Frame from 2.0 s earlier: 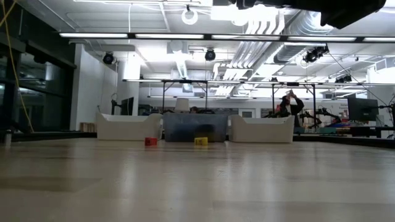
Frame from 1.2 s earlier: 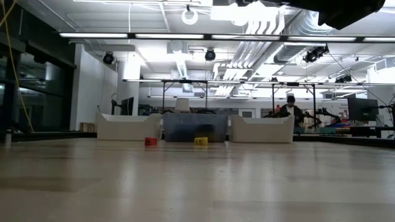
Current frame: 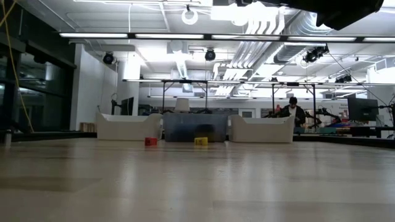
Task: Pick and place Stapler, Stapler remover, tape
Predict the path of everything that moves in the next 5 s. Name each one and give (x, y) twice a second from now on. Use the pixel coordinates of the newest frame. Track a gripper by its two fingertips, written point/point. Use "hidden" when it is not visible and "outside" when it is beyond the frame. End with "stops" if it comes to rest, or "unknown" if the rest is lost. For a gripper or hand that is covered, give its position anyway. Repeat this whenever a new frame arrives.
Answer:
robot's left gripper: outside outside outside (183, 27)/(184, 29) (161, 76)/(162, 78) (140, 103)/(141, 105) (133, 115)/(135, 117) (131, 122)/(134, 124) (138, 113)/(142, 117) (151, 104)/(147, 106) (153, 107)/(142, 113)
robot's right gripper: outside outside outside (204, 27)/(209, 29) (206, 36)/(212, 38) (207, 39)/(212, 41) (207, 39)/(212, 41) (207, 43)/(213, 46) (208, 45)/(213, 47) (213, 63)/(218, 63) (213, 64)/(217, 65)

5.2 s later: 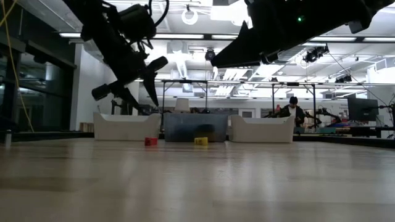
small red stapler: (151, 141) (151, 141) (151, 141) (151, 141) (151, 141) (149, 141) (147, 141) (146, 134) (144, 116) (139, 110) (139, 111)
robot's left gripper: (156, 104)/(144, 112) (157, 110)/(144, 116) (154, 122)/(139, 125) (157, 133)/(139, 135) (161, 138)/(142, 140) (157, 143)/(140, 145) (147, 145)/(142, 146) (147, 132)/(143, 134) (142, 106)/(141, 108) (135, 110)/(135, 112) (136, 110)/(137, 111)
robot's right gripper: (212, 63)/(216, 65) (212, 63)/(215, 65) (212, 64)/(215, 67) (214, 69)/(217, 71) stops

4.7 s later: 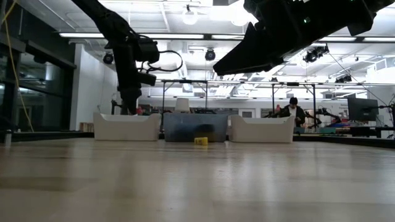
robot's left gripper: (133, 111)/(134, 112) (136, 110)/(137, 111) (136, 106)/(135, 112) (145, 101)/(141, 108) (172, 89)/(170, 93) (188, 92)/(190, 95) (190, 111)/(198, 115) (195, 113)/(206, 118) (195, 116)/(208, 120) (196, 127)/(211, 129) (194, 137)/(210, 138)
robot's right gripper: (215, 69)/(217, 72) (214, 69)/(216, 72) (214, 67)/(216, 72) (214, 67)/(216, 72) (219, 77)/(224, 80) (230, 86)/(237, 87) (234, 91)/(242, 92) (237, 94)/(244, 95) (236, 94)/(244, 95) (240, 72)/(246, 76) (245, 60)/(251, 65)

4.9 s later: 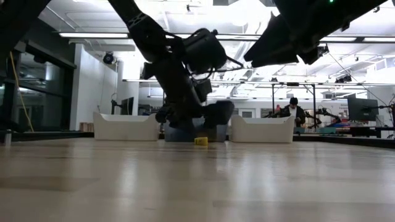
small yellow stapler: (201, 141) (201, 141) (207, 141) (203, 141) (167, 126) (145, 116) (137, 112) (134, 113) (133, 115) hidden hidden
robot's left gripper: (195, 134)/(211, 135) (192, 144)/(209, 146) (197, 148)/(205, 149) (198, 148)/(201, 149) (162, 126)/(163, 128) (124, 92)/(123, 95) (130, 97)/(130, 99) (125, 112)/(126, 114) (129, 113)/(130, 117) (129, 105)/(131, 113) (128, 62)/(128, 69)
robot's right gripper: (245, 60)/(251, 64) (246, 61)/(252, 66) (246, 61)/(252, 66) (246, 62)/(252, 67) (247, 64)/(253, 68) (247, 64)/(253, 68) (247, 63)/(253, 68) (247, 64)/(253, 68) (248, 64)/(253, 68) stops

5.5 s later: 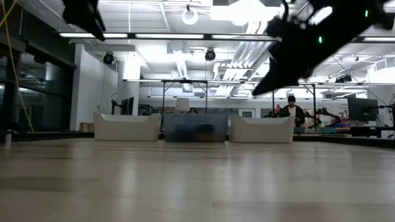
robot's left gripper: (107, 29)/(106, 39) (94, 35)/(88, 42) (69, 3)/(57, 5) (64, 29)/(52, 26) (71, 32)/(61, 28) (73, 34)/(63, 29) (63, 53)/(49, 44) outside outside outside outside
robot's right gripper: (252, 89)/(257, 88) (259, 68)/(258, 76) (290, 57)/(285, 66) (302, 50)/(297, 59) (304, 53)/(299, 63) (304, 53)/(299, 63) (305, 60)/(300, 70) stops

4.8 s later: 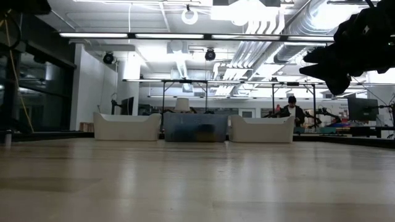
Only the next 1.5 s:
robot's left gripper: outside (62, 6)/(23, 3) (97, 49)/(78, 51) (100, 50)/(83, 53)

